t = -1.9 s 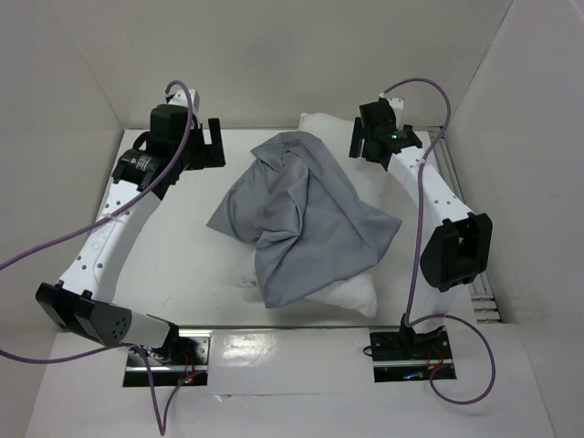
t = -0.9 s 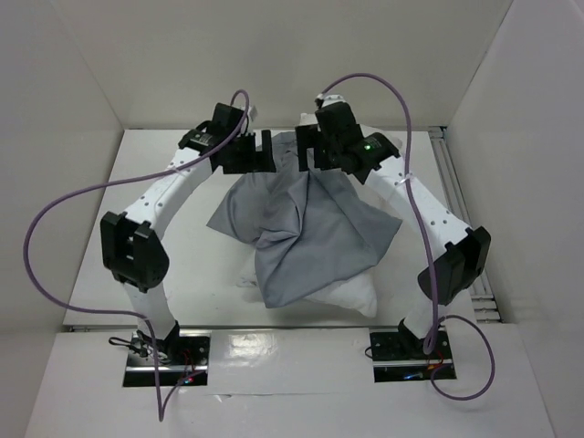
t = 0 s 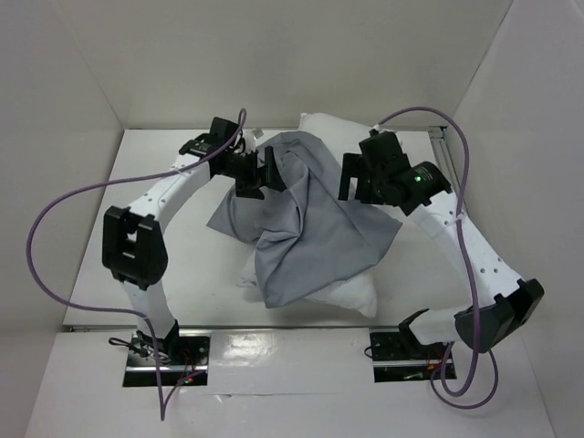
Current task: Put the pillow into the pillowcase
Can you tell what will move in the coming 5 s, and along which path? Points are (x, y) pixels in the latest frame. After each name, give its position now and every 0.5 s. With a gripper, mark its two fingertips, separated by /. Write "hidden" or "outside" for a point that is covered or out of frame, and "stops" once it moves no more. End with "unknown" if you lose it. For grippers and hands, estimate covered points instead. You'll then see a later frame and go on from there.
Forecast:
gray pillowcase: (302, 218) (301, 218) (290, 207) (227, 185) (201, 184) (203, 183) (203, 183) (203, 183) (203, 183) (212, 193) (210, 196)
white pillow: (329, 217) (329, 217) (329, 217) (329, 217) (333, 219) (333, 219) (375, 213) (385, 203) stops
robot's left gripper: (264, 198)/(285, 191) (249, 226)/(273, 227) (270, 230)/(270, 230) (153, 104)/(153, 104) (181, 188)/(206, 177) (197, 229)/(224, 224) (200, 208)/(226, 205) (215, 212)/(237, 213) (228, 193)/(228, 193) (174, 162)/(194, 152) (168, 197)/(189, 185)
robot's right gripper: (342, 194)/(376, 197) (343, 210)/(343, 210) (322, 183)/(322, 183) (238, 105)/(257, 100) (274, 175)/(303, 170) (294, 236)/(324, 229) (366, 219)/(369, 219) (294, 206)/(310, 205) (303, 202)/(319, 201) (295, 204)/(316, 202) (234, 237)/(260, 228)

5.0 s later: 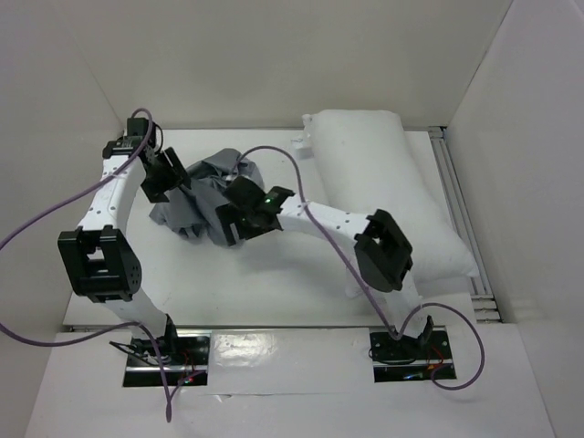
gray pillowcase: (210, 196) (209, 196) (201, 170) (231, 179) (240, 212) (241, 221) (231, 215) (212, 201) (201, 193) stops
robot's left gripper: (169, 200)/(189, 188) (183, 213)/(186, 212) (156, 144)/(156, 144) (177, 214)/(191, 204) (165, 204)/(185, 191) (181, 198)/(187, 194) (164, 181)/(164, 181) (124, 142)/(124, 142) (138, 163)/(157, 147) (197, 217)/(219, 213) (211, 239)/(235, 240)
robot's right gripper: (230, 241)/(257, 231) (226, 238)/(231, 236) (252, 157)/(252, 157) (298, 140)/(316, 140) (274, 182)/(297, 179) (293, 255)/(320, 251) (301, 250)/(301, 250) (281, 202)/(281, 202) (289, 182)/(310, 183) (261, 215)/(283, 213) (280, 211)/(305, 209)

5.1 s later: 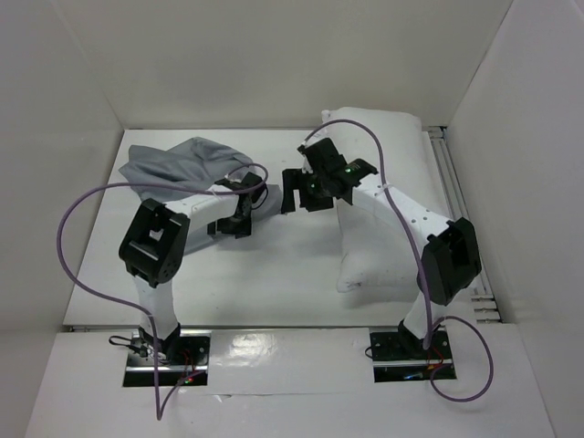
gray pillowcase: (196, 193) (197, 193) (202, 196) (200, 196) (200, 192) (205, 192) (205, 192) (207, 190) (208, 190) (215, 185) (212, 151)
robot's left gripper: (212, 235)/(235, 236) (232, 219)/(232, 219) (241, 198)/(241, 198) (237, 194)/(237, 194) (221, 179)/(221, 179) (213, 185)/(230, 183) (239, 228)/(258, 229) (251, 230)/(259, 230) (226, 217)/(226, 217) (181, 168)/(181, 168) (164, 121)/(164, 121)
robot's right gripper: (282, 211)/(308, 209) (286, 216)/(312, 214) (271, 220)/(296, 218) (267, 222)/(268, 221) (283, 199)/(283, 199) (287, 170)/(287, 170) (289, 173)/(289, 173) (294, 175)/(294, 175) (302, 175)/(302, 175) (298, 171)/(298, 171) (306, 112)/(306, 112)

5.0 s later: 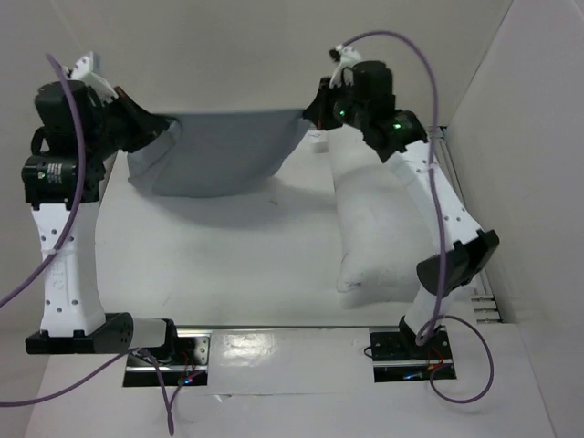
gray pillowcase: (212, 151) (210, 139) (155, 222) (202, 211) (210, 206) (214, 208) (215, 197) (215, 170) (230, 190) (242, 212) (245, 217)
robot's left gripper: (164, 121)/(164, 121) (61, 58)/(61, 58) (132, 59)/(132, 59) (152, 73)/(152, 73) (181, 154)/(208, 146) (163, 246)/(186, 230) (187, 253)/(188, 253) (166, 154)/(166, 154) (175, 226)/(198, 210) (183, 238)/(205, 228) (178, 204)/(199, 192)
robot's right gripper: (306, 112)/(306, 112) (474, 18)/(474, 18) (297, 83)/(298, 82) (218, 211)/(239, 194) (240, 267)/(261, 249) (241, 273)/(245, 270) (239, 235)/(239, 235) (270, 131)/(270, 131) (305, 178)/(316, 181) (275, 223)/(298, 218) (290, 217)/(317, 210)

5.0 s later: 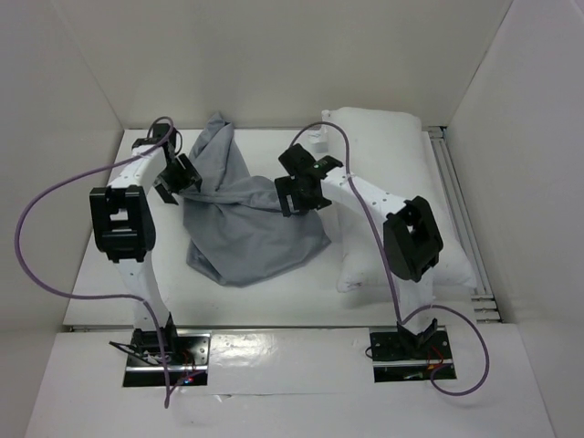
gray pillowcase: (245, 217) (245, 217) (237, 220) (223, 211) (217, 207) (215, 204) (214, 203) (214, 203) (211, 202) stops
robot's left gripper: (178, 203)/(198, 191) (191, 184)/(191, 184) (156, 142)/(156, 142) (141, 98)/(141, 98) (160, 149)/(183, 136) (237, 248)/(256, 251) (239, 286)/(265, 295) (267, 274)/(287, 285) (271, 235)/(271, 235) (233, 188)/(233, 188) (232, 185)/(232, 185)
robot's right gripper: (290, 215)/(317, 208) (304, 216)/(307, 215) (293, 209)/(293, 209) (277, 187)/(277, 187) (275, 187)/(301, 182) (317, 181)/(349, 181) (330, 206)/(361, 209) (356, 199)/(388, 208) (362, 199)/(394, 208) (327, 187)/(358, 189) (349, 244)/(373, 248)

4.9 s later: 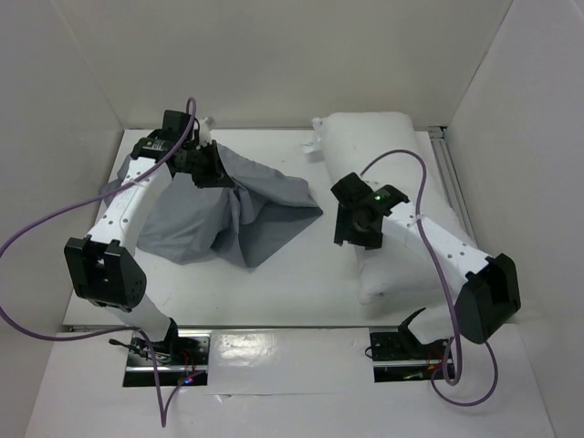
gray pillowcase: (208, 201) (207, 200) (207, 200) (207, 199) (206, 196) (206, 196) (204, 197) (202, 197) (191, 195) stops
white pillow: (399, 207) (398, 206) (395, 205) (384, 220) (371, 257) (367, 267) (367, 266) (370, 261) (364, 251) (361, 245) (354, 239)
robot's left gripper: (232, 185)/(232, 185) (226, 180)/(226, 180) (226, 180)/(226, 180) (224, 171)/(224, 171) (222, 157)/(222, 157) (221, 164)/(221, 164) (216, 172)/(216, 172) (217, 187)/(217, 187) (223, 205)/(223, 205) (226, 227)/(226, 227) (231, 229)/(231, 229)
robot's right gripper: (343, 243)/(367, 246) (326, 153)/(359, 160) (344, 157)/(344, 157) (344, 172)/(344, 172) (314, 246)/(322, 243) (273, 236)/(301, 222) (273, 262)/(273, 262) (279, 240)/(279, 240) (279, 208)/(279, 208) (285, 191)/(285, 191) (278, 195)/(278, 195)

